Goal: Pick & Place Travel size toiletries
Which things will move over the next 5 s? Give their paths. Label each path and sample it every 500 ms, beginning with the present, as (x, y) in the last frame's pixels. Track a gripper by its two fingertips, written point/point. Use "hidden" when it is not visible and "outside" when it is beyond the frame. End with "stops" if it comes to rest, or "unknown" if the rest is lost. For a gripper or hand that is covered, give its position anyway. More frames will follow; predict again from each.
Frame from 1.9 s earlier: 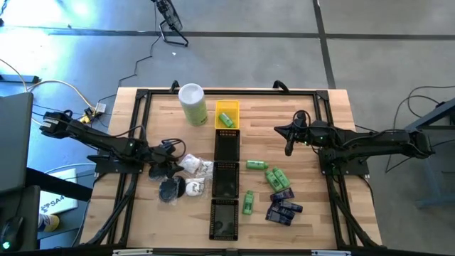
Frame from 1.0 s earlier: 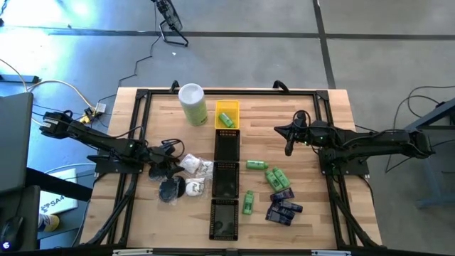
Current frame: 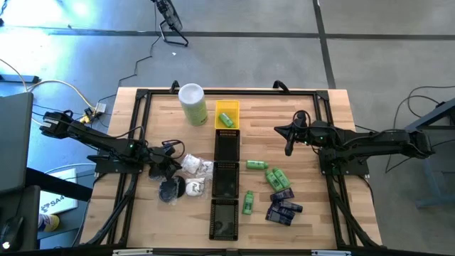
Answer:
white item in clear bag: (191, 164) (192, 164) (195, 161) (201, 153) (208, 147) (213, 146) (222, 143) stops
robot's left gripper: (181, 166)/(182, 168) (182, 168)/(182, 168) (183, 165)/(183, 165) (193, 156)/(193, 156) (196, 150)/(196, 150) (203, 148)/(203, 148) (212, 145)/(212, 145) (215, 140)/(215, 140) (218, 142)/(218, 142) stops

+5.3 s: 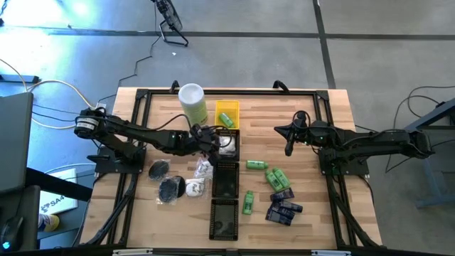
robot's left gripper: (218, 139)/(221, 144) (219, 138)/(222, 144) (220, 139)/(222, 143) (222, 141)/(222, 142) (222, 143)/(222, 143) (225, 142)/(225, 142) (222, 147)/(222, 147) (213, 157)/(213, 157) (208, 167)/(208, 167) (200, 168)/(200, 168) (187, 177)/(187, 177)

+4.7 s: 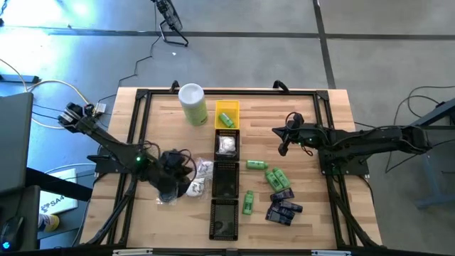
robot's left gripper: (193, 170)/(193, 170) (185, 180)/(185, 180) (173, 189)/(173, 189) (176, 195)/(176, 195) (173, 192)/(179, 196) (176, 193)/(187, 200) (172, 196)/(184, 201) (167, 196)/(178, 201) (162, 197)/(172, 202) (166, 199)/(169, 200) (170, 201)/(170, 202)

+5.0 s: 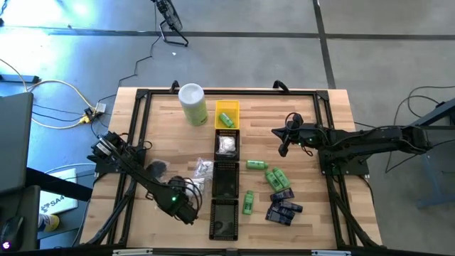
black item in clear bag: (164, 190) (167, 185) (174, 178) (187, 171) (200, 177) (214, 184) (219, 192) (218, 201) (217, 209) (218, 214) (217, 218)
robot's left gripper: (170, 201)/(170, 202) (166, 195)/(166, 195) (179, 179)/(179, 179) (184, 173)/(184, 173) (199, 183)/(199, 183) (208, 190)/(208, 190) (216, 200)/(216, 200) (224, 214)/(224, 214) (219, 224)/(219, 224) stops

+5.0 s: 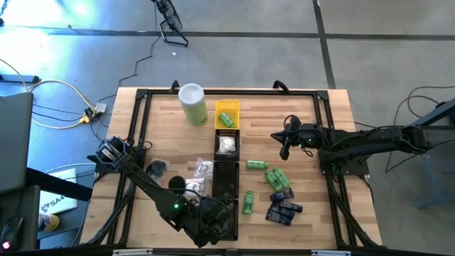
robot's left gripper: (217, 222)/(217, 222) (212, 216)/(216, 220) (223, 197)/(226, 202) (240, 171)/(243, 176) (241, 155)/(244, 160) (252, 148)/(254, 153) (255, 154)/(257, 160) (238, 142)/(240, 148) (209, 133)/(210, 139) (188, 133)/(189, 138) (186, 133)/(187, 139)
robot's right gripper: (270, 136)/(270, 136) (270, 136)/(270, 136) (270, 136)/(270, 136) (269, 134)/(269, 134) (269, 134)/(269, 134) (269, 133)/(269, 133) (269, 133)/(269, 133) (270, 130)/(270, 130) (271, 127)/(271, 127) stops

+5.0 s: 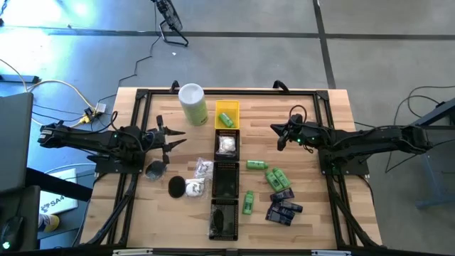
robot's right gripper: (270, 126)/(270, 126) (269, 133)/(269, 132) (266, 161)/(266, 160) (268, 181)/(268, 181) (268, 188)/(268, 188) (264, 188)/(266, 184) (265, 194)/(268, 183) (270, 199)/(272, 188) (276, 202)/(278, 191) stops

